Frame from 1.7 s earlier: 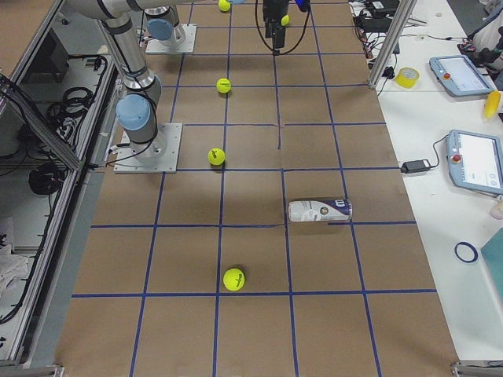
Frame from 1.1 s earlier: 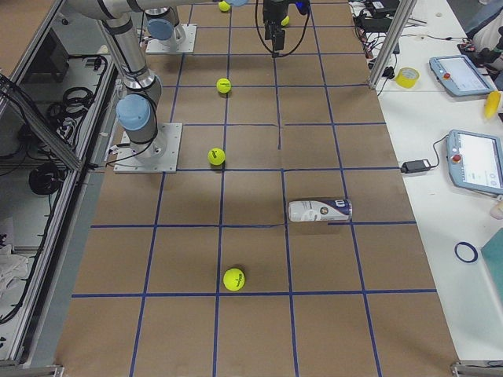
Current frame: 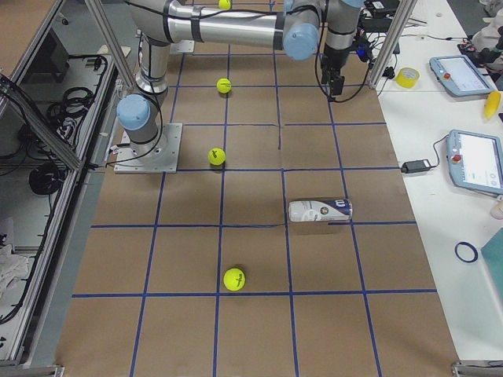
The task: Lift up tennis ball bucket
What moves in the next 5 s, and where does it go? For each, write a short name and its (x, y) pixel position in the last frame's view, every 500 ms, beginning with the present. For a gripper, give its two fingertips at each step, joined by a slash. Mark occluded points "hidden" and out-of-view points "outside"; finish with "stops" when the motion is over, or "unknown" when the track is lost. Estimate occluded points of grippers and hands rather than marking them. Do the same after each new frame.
white and blue tennis ball can: (320, 210) (320, 210) (320, 210) (320, 210) (320, 208) (318, 189) (317, 170) (316, 150) (308, 112) (300, 85) (288, 74)
left gripper: (332, 101)/(331, 96) (346, 153)/(345, 146) (355, 191)/(354, 184) (352, 204)/(351, 197) (349, 213)/(348, 207) (347, 191)/(346, 185) (345, 169)/(343, 164) (342, 145)/(340, 142) (322, 100)/(323, 99) (303, 68)/(306, 68) (287, 58)/(290, 58)

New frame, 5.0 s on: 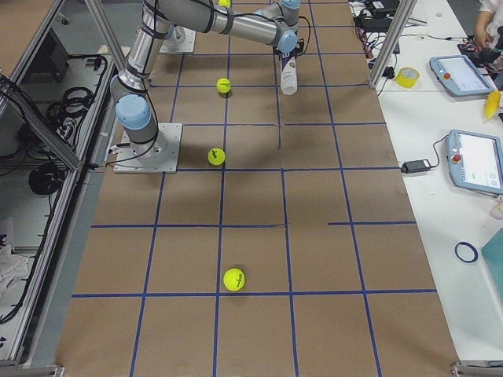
white and blue tennis ball can: (288, 74) (287, 75) (288, 76) (296, 75) (304, 75) (307, 75) (308, 75) (308, 75) (308, 75) (309, 73) (312, 59)
left gripper: (287, 58)/(290, 58) (285, 58)/(291, 57) (286, 57)/(294, 56) (292, 54)/(300, 54) (298, 52)/(306, 52) (290, 50)/(295, 48) (277, 46)/(279, 43) (269, 44)/(269, 41) stops

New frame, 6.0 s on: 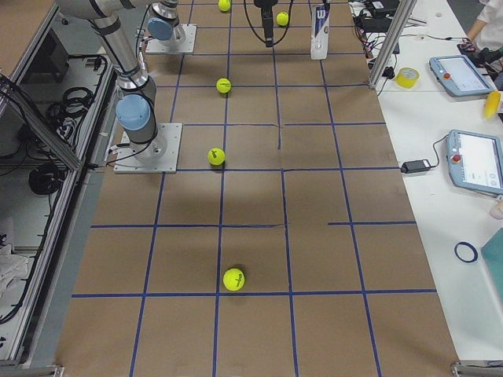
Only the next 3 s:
white and blue tennis ball can: (320, 32) (313, 34) (306, 36) (306, 39) (305, 43) stops
right gripper: (325, 10)/(327, 11) (317, 15)/(319, 15) (309, 19)/(312, 20) (308, 22)/(311, 23) (307, 25)/(310, 26) (306, 28)/(309, 29) outside

